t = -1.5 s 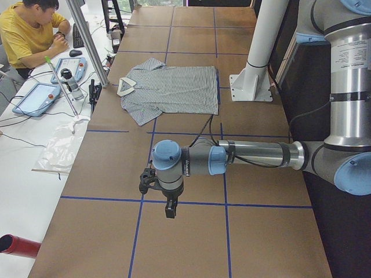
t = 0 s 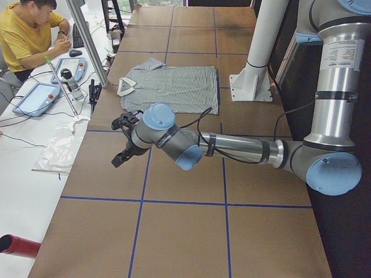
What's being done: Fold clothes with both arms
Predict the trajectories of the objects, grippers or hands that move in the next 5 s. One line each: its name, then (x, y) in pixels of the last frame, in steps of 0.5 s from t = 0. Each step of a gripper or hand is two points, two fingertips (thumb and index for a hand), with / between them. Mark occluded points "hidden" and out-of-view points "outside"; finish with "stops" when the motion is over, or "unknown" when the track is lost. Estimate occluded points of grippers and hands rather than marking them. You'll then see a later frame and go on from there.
robot's left gripper: (117, 165)/(135, 153) (110, 149)/(127, 138) (111, 146)/(128, 135) stops
robot's right gripper: (179, 0)/outside (169, 7)/(168, 3) (158, 26)/(160, 22) (154, 47)/(156, 44) (153, 54)/(155, 51) (153, 58)/(154, 55) (153, 60)/(155, 57) (153, 61)/(154, 57) (152, 61)/(154, 58) (153, 60)/(154, 59) (151, 59)/(151, 59)

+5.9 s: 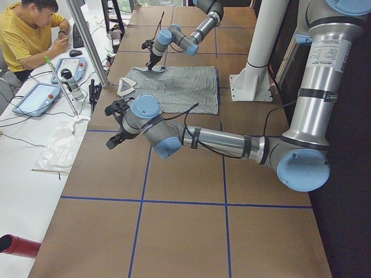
hand on the left: (61, 38)/(66, 37) (61, 38)/(66, 37) (61, 38)/(66, 37) (61, 38)/(66, 37) (61, 38)/(66, 37) (61, 38)/(66, 37) (61, 37)/(65, 36) (54, 26)/(58, 24) (46, 16)/(51, 12) (42, 10)/(47, 6) (43, 11)/(47, 7)
robot's left gripper: (112, 146)/(129, 135) (112, 147)/(129, 136) (113, 139)/(129, 128) (127, 122)/(138, 111) (131, 118)/(134, 110) (133, 122)/(135, 116) (137, 126)/(139, 120) (138, 127)/(140, 121) (139, 127)/(140, 122) (140, 117)/(140, 117) (145, 96)/(146, 96)
robot's right gripper: (150, 70)/(150, 70) (150, 74)/(151, 73) (145, 70)/(149, 64) (148, 48)/(150, 40) (155, 31)/(155, 26) (158, 29)/(158, 24) stops

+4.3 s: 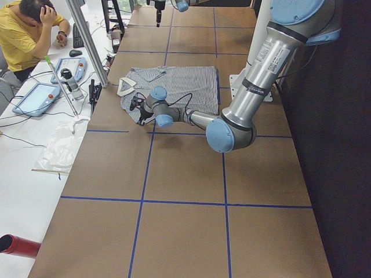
hand on the left: (42, 10)/(46, 5) (43, 11)/(47, 6) (37, 11)/(40, 7) (25, 12)/(27, 7) (21, 10)/(23, 5) (21, 9)/(23, 4) (22, 9)/(23, 4) (22, 10)/(24, 4) (23, 10)/(25, 4) stops
robot's left gripper: (140, 123)/(140, 123) (141, 105)/(141, 105) (147, 90)/(147, 90) (146, 92)/(147, 89) (152, 90)/(156, 81) (172, 88)/(176, 78) (195, 97)/(196, 86) (208, 110)/(208, 101) (213, 115)/(212, 107) (215, 115)/(215, 108) (216, 115)/(215, 109)
robot's right gripper: (158, 29)/(158, 24) (158, 29)/(158, 24) (158, 28)/(157, 24) (157, 29)/(157, 24) (160, 33)/(162, 29) (182, 42)/(186, 39) (202, 51)/(205, 48) (206, 54)/(209, 50) stops

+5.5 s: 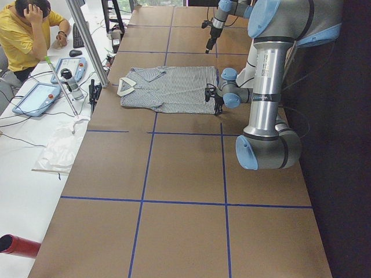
striped polo shirt: (170, 90) (170, 90) (170, 90) (170, 90) (170, 89) (170, 89) (170, 89) (170, 89) (170, 89) (173, 88) (180, 86)
hand on the left: (25, 11)/(29, 5) (25, 11)/(29, 4) (25, 10)/(29, 4) (25, 10)/(28, 5) (27, 11)/(31, 6) (43, 14)/(46, 10) (50, 15)/(54, 12) (45, 14)/(48, 11) (41, 13)/(44, 10) (42, 13)/(44, 10) (44, 14)/(47, 11)
robot's left gripper: (216, 115)/(215, 110) (216, 112)/(216, 111) (216, 110)/(216, 110) (213, 108)/(213, 108) (211, 106)/(211, 106) (211, 104)/(211, 104) (211, 104)/(211, 104) (211, 104)/(211, 104) (211, 104)/(211, 104) (213, 98)/(213, 98) (227, 76)/(227, 76)
robot's right gripper: (207, 54)/(210, 51) (207, 55)/(211, 51) (211, 58)/(213, 55) (212, 63)/(214, 60) (211, 64)/(213, 61) (210, 68)/(212, 64) (211, 69)/(213, 65) (212, 69)/(213, 66) (212, 68)/(212, 68) (212, 63)/(212, 63) (221, 40)/(221, 40)

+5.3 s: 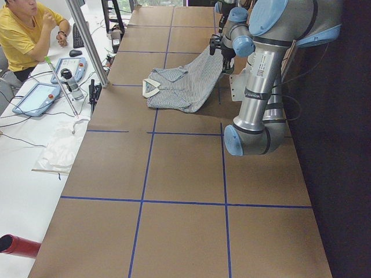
striped polo shirt: (184, 84) (175, 87) (172, 87) (169, 88) (168, 88) (167, 89) (167, 89) (167, 89) (167, 89) (167, 89) (165, 92)
hand on the left: (46, 14)/(49, 12) (60, 36)/(64, 36) (60, 37)/(64, 37) (60, 39)/(65, 38) (60, 39)/(65, 39) (60, 39)/(65, 38) (61, 39)/(65, 38) (61, 40)/(66, 38) stops
robot's left gripper: (223, 73)/(223, 73) (190, 74)/(190, 74) (162, 82)/(162, 82) (144, 96)/(144, 96) (140, 104)/(140, 104) (142, 106)/(147, 99) (159, 109)/(164, 99) (177, 114)/(178, 106) (184, 113)/(185, 107) (186, 113)/(186, 108) (186, 111)/(186, 111)
robot's right gripper: (220, 34)/(220, 34) (199, 31)/(199, 31) (174, 43)/(174, 43) (158, 55)/(158, 54) (154, 60)/(154, 59) (151, 59)/(154, 54) (150, 54)/(152, 47) stops

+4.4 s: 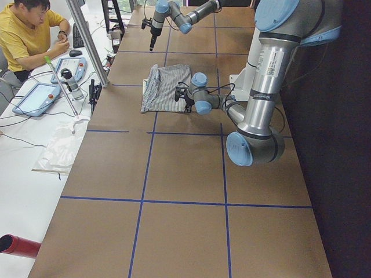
striped polo shirt: (167, 89) (166, 91) (164, 94) (156, 99) (148, 104) (144, 106) stops
robot's left gripper: (186, 113)/(186, 107) (186, 111)/(186, 111) (172, 117)/(173, 117) (138, 121)/(138, 121) (116, 124)/(116, 124) (113, 124)/(120, 116) (115, 121)/(124, 112) stops
robot's right gripper: (151, 52)/(153, 45) (152, 52)/(154, 45) (152, 52)/(154, 45) (152, 52)/(154, 45) (152, 53)/(155, 47) (153, 61)/(158, 56) (148, 77)/(154, 73) (147, 84)/(153, 80) (148, 87)/(153, 83) (149, 87)/(153, 84) (150, 86)/(151, 85)

